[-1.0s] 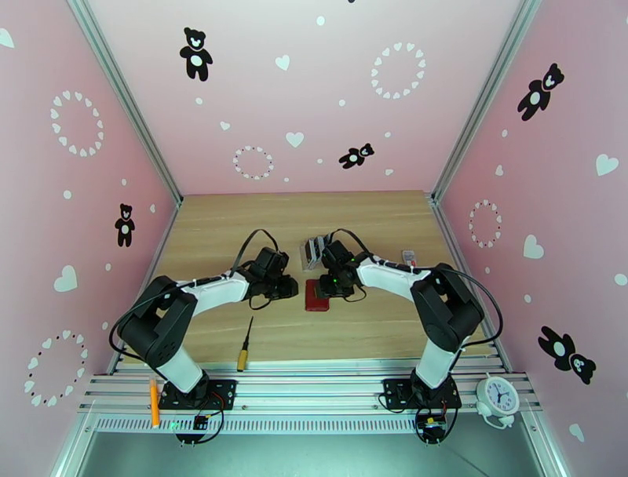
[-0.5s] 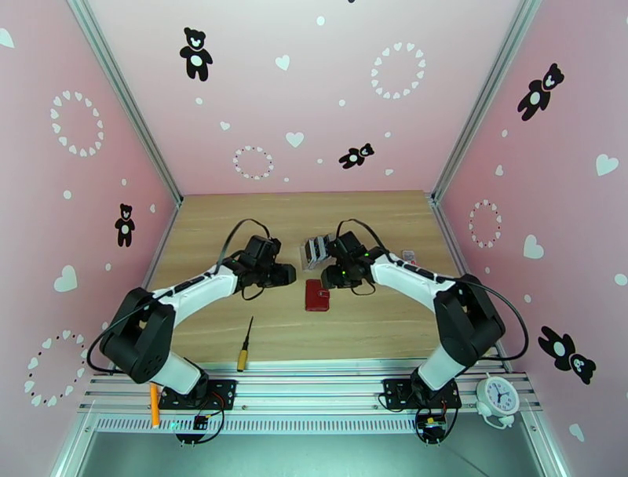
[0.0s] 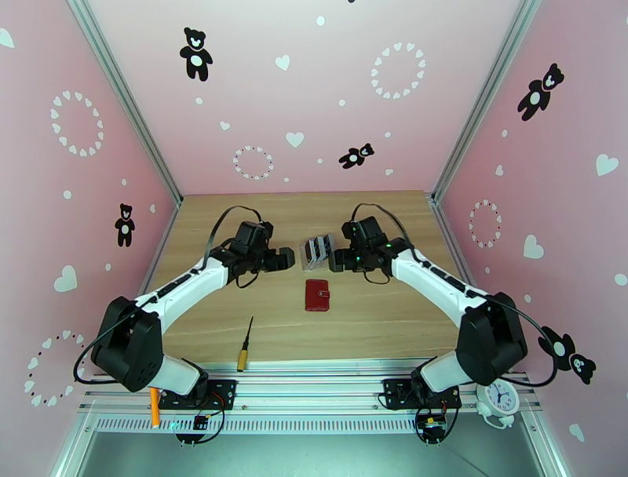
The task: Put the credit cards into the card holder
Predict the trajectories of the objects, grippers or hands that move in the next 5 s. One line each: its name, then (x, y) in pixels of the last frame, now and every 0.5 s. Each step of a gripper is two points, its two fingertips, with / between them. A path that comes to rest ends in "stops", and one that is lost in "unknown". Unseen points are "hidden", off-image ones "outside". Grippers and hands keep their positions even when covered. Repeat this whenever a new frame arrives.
left gripper: (262, 262)/(255, 256) (249, 250)/(241, 246) (233, 243)/(223, 240) (221, 245)/(209, 244) (220, 260)/(207, 260) (217, 269)/(203, 269) (213, 273)/(197, 274) stops
right gripper: (354, 259)/(359, 254) (368, 248)/(376, 244) (387, 242)/(395, 238) (403, 241)/(413, 239) (403, 248)/(414, 247) (401, 253)/(414, 253) (399, 257)/(413, 257) (399, 262)/(413, 262) (398, 266)/(412, 266) (399, 268)/(413, 268) (396, 276)/(411, 276)

